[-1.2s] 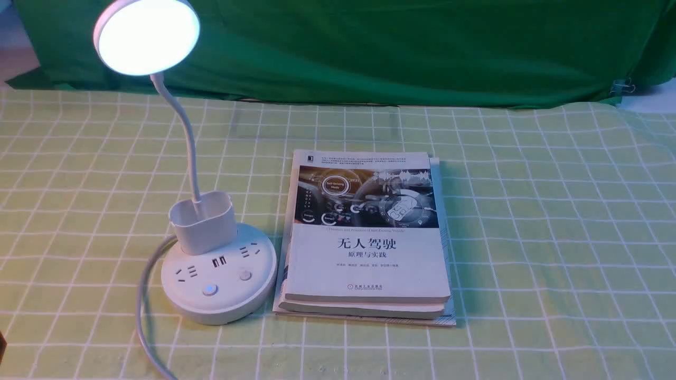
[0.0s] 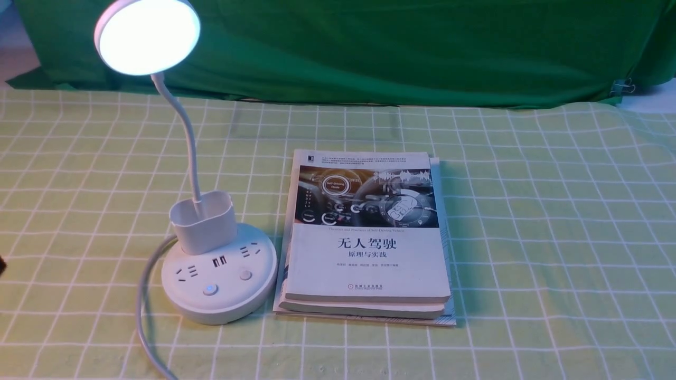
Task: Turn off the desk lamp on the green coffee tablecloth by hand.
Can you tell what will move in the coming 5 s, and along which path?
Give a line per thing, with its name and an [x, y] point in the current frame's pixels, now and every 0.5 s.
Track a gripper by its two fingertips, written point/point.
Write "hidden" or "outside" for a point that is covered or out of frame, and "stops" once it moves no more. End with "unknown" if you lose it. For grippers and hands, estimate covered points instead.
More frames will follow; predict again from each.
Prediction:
robot's left gripper: outside [166, 296]/[166, 296] [221, 305]/[222, 305] [232, 279]/[233, 279] [235, 275]/[235, 276] [235, 275]/[236, 276] [233, 278]/[233, 278] [253, 270]/[253, 270] [252, 275]/[253, 275] [251, 266]/[251, 267] [252, 262]/[252, 263]

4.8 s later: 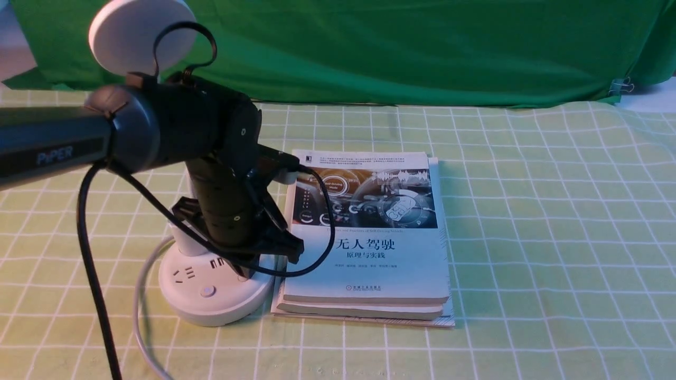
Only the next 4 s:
robot's left gripper: [252, 275]/[252, 275] [229, 274]/[230, 274] [168, 288]/[169, 288] [142, 288]/[144, 289] [43, 248]/[44, 248] outside [2, 338]/[3, 338] stops

